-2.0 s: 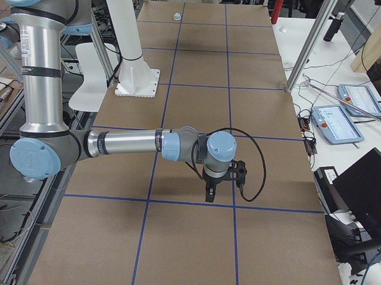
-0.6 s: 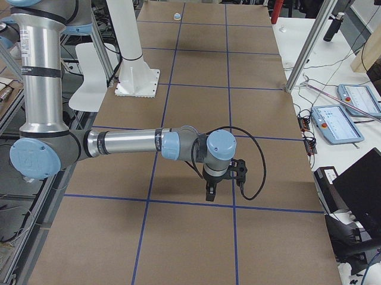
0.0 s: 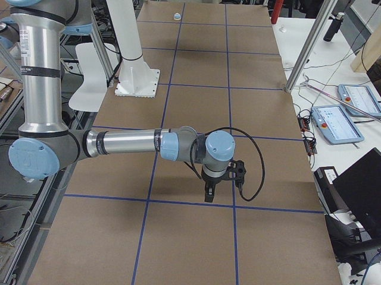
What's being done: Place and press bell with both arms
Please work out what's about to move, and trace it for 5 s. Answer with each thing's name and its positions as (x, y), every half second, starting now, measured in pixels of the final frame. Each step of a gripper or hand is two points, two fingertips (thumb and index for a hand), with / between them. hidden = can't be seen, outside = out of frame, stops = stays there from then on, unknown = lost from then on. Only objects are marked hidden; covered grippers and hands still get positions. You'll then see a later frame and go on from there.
human hand: outside outside outside (370, 11)/(372, 16) (367, 13)/(369, 18) (364, 14)/(366, 19) (362, 14)/(363, 20) stops
robot's left gripper: outside outside outside/(200, 5) (184, 2)/(192, 8) (177, 6)/(186, 9) (174, 10)/(183, 11) (174, 16)/(184, 17) (174, 17)/(183, 18) (173, 18)/(182, 19) (172, 18)/(181, 20) (171, 19)/(179, 20)

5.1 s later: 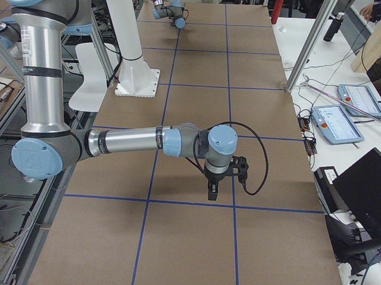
small blue and white bell: hidden hidden hidden hidden hidden hidden hidden (224, 78) (221, 83) (218, 88) (217, 90)
robot's left gripper: (171, 19)/(179, 20) (171, 17)/(177, 18) (172, 10)/(178, 12) (188, 10)/(194, 13) (210, 14)/(216, 18) (230, 27)/(235, 31) (230, 53)/(231, 58) (226, 72)/(225, 77) (221, 83)/(218, 87) (219, 87)/(216, 91) (218, 88)/(214, 94)

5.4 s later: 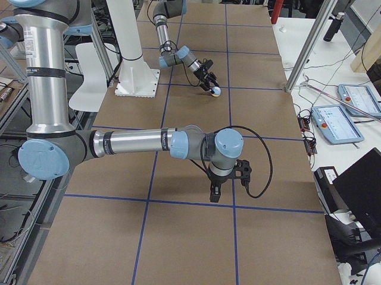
robot's left gripper: (218, 88)/(214, 94) (218, 85)/(212, 92) (230, 76)/(224, 83) (242, 65)/(238, 72) (245, 50)/(242, 56) (244, 35)/(241, 40) (243, 26)/(241, 31) stops
robot's right gripper: (213, 177)/(213, 198) (215, 175)/(215, 196) (219, 167)/(220, 187) (230, 139)/(232, 156) (230, 110)/(231, 124) (222, 93)/(222, 105) (217, 82)/(215, 92) (217, 78)/(215, 85) (217, 84)/(216, 86) (216, 87)/(216, 87) (214, 90)/(214, 90)

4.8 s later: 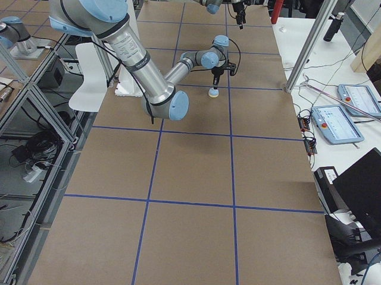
robot's left gripper: (243, 26)/(241, 31) (243, 25)/(241, 31) (243, 25)/(241, 30) (241, 18)/(239, 23) (240, 4)/(236, 9) outside outside outside/(224, 0) outside stops
robot's right gripper: (215, 89)/(215, 89) (215, 89)/(215, 89) (219, 84)/(219, 85) (224, 89)/(223, 96) (227, 110)/(228, 122) (227, 139)/(229, 156) (222, 158)/(223, 176) (215, 169)/(215, 188) (208, 173)/(206, 193) stops

